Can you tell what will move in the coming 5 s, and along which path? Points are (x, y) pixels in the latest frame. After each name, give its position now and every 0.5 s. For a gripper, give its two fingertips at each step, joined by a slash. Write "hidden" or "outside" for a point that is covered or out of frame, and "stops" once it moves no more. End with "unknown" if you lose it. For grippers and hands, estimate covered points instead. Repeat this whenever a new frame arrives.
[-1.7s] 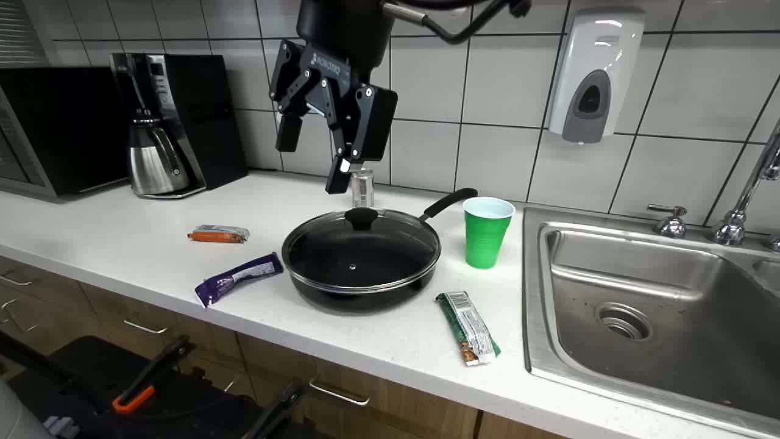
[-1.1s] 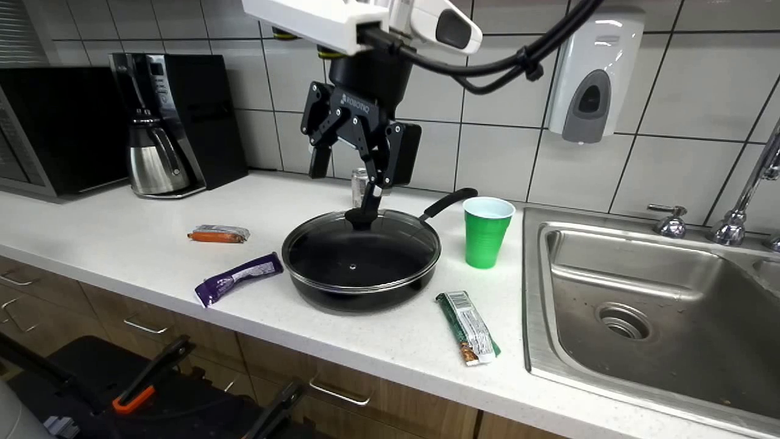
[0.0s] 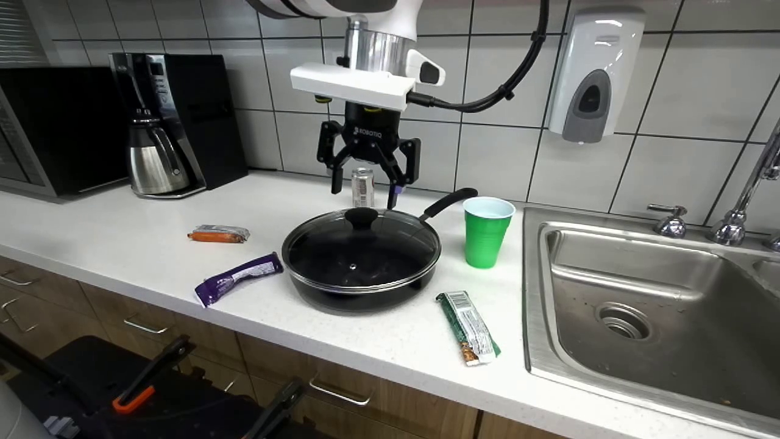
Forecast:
gripper: (391, 207)/(339, 195) (391, 209)/(342, 202) (396, 209)/(348, 204) (393, 212)/(346, 206) (394, 213)/(346, 207) (394, 216)/(346, 212) (391, 214)/(343, 212) (389, 218)/(342, 216) (386, 214)/(340, 211) (381, 220)/(335, 215) (382, 222)/(336, 217)

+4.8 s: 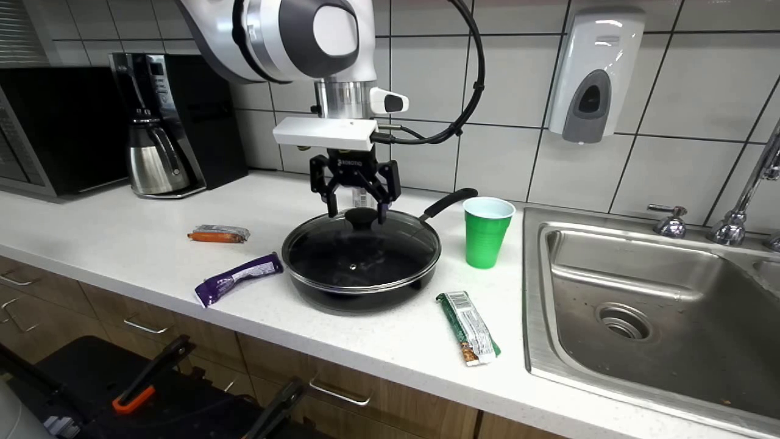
glass lid with black knob: (361, 250) (361, 250) (361, 250) (358, 249) (338, 235) (323, 222) (308, 211) (296, 203) (286, 199) (277, 195) (279, 192)
gripper: (381, 222)/(335, 217) (383, 221)/(337, 216) (378, 224)/(342, 221) (375, 225)/(344, 222) (356, 211)/(323, 210) (341, 197)/(308, 198) (327, 186)/(294, 188) (313, 179)/(282, 182) (304, 176)/(274, 179) (293, 175)/(265, 178) (295, 172)/(270, 175)

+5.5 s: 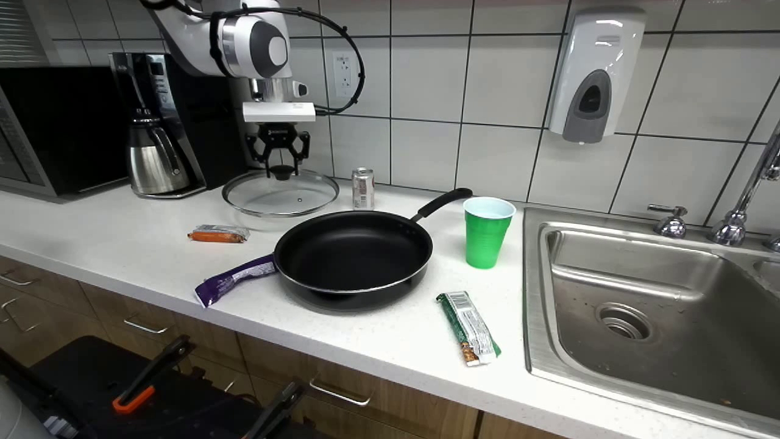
gripper: (295, 175)/(271, 177) (294, 179)/(270, 180) (291, 183)/(268, 185) (292, 182)/(269, 184) (295, 183)/(272, 185) (299, 174)/(269, 177) (289, 164)/(255, 167) (277, 155)/(241, 159) (270, 164)/(232, 168) (262, 168)/(223, 173) (251, 181)/(212, 189)

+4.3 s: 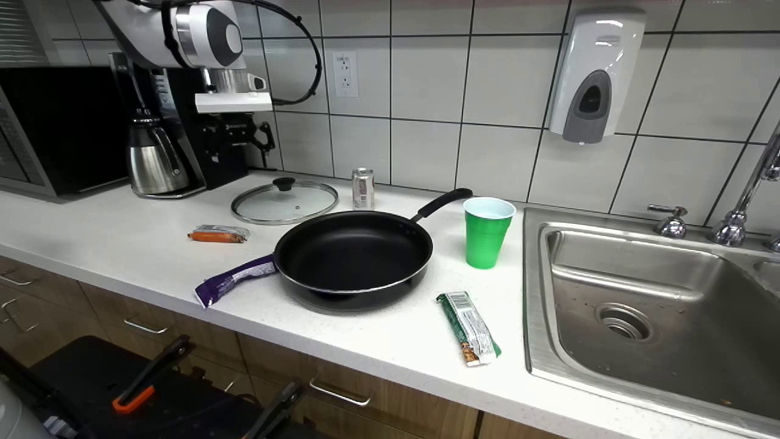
gripper: (264, 166)/(226, 171) (253, 176)/(214, 183) (254, 184)/(214, 191) (249, 185)/(210, 192) (234, 187)/(194, 196) (228, 202)/(193, 215) (223, 213)/(192, 228) (220, 223)/(190, 239) (223, 228)/(193, 244) (223, 233)/(203, 244) (222, 235)/(208, 243)

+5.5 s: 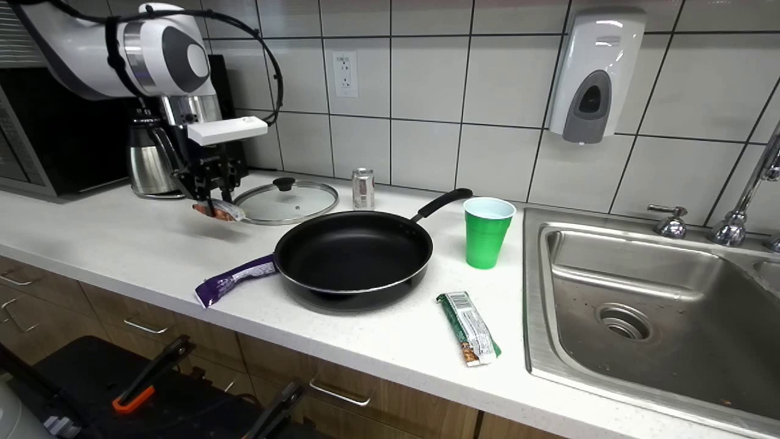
orange and silver snack bar: (221, 211) (247, 204) (271, 201) (288, 218) (311, 230) (323, 240) (335, 261) (339, 263) stops
gripper: (228, 208)/(213, 215) (257, 190)/(238, 195) (284, 200)/(263, 204) (306, 216)/(283, 220) (330, 227)/(307, 230) (339, 236)/(318, 239) (347, 237)/(319, 242) (344, 211)/(298, 221) (305, 200)/(256, 207) stops

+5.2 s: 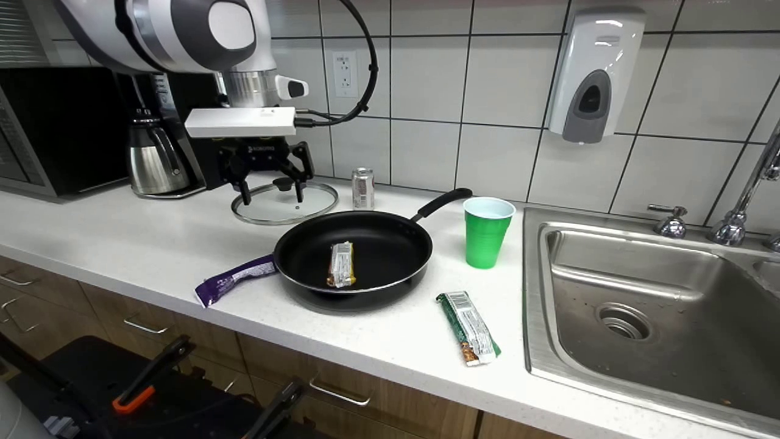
gripper: (299, 199)/(250, 203) (268, 202)/(226, 199) (240, 207)/(207, 201) (216, 216)/(190, 205) (215, 236)/(193, 220) (211, 251)/(193, 234) (235, 255)/(211, 239) (256, 261)/(226, 249) (260, 268)/(231, 255) (266, 273)/(239, 260) (267, 265)/(255, 259)

